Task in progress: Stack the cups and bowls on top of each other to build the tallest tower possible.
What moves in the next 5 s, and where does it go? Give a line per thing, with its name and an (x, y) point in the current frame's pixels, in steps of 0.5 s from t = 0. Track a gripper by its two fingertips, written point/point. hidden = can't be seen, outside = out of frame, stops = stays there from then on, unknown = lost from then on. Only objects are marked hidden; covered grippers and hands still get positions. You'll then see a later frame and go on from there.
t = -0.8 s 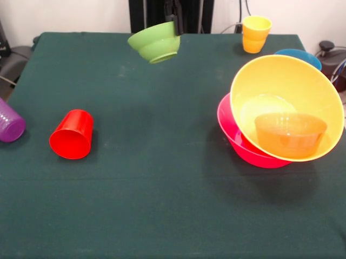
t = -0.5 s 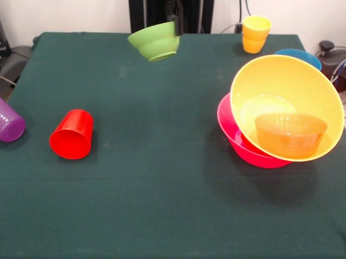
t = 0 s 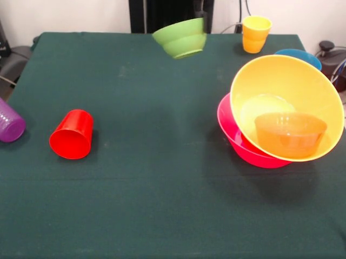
green bowl: (181, 38) (209, 27) (235, 25) (250, 41) (251, 60) (257, 61) (268, 57) (277, 58) (281, 67) (280, 77) (278, 81)
gripper: (205, 31)/(205, 31) (241, 22)/(241, 22) (272, 9)/(272, 9) (286, 32)/(286, 32) (281, 59)/(281, 59) (289, 55)/(289, 55) (305, 50)/(305, 50) (311, 51)/(311, 51) (315, 59)/(315, 59) (314, 73)/(314, 73) (311, 76)/(311, 76)

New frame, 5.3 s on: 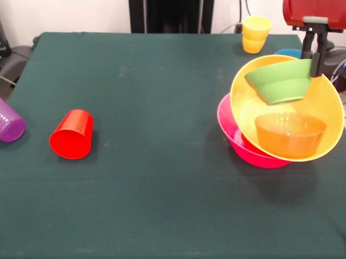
green bowl: (280, 81) (278, 119) (290, 115) stops
gripper: (312, 76)/(312, 76) (312, 77)/(305, 76) (325, 79)/(299, 74) (330, 77)/(303, 72) (342, 50)/(314, 46) outside outside outside (332, 2)/outside (325, 7)/(302, 3) (311, 21)/(289, 17)

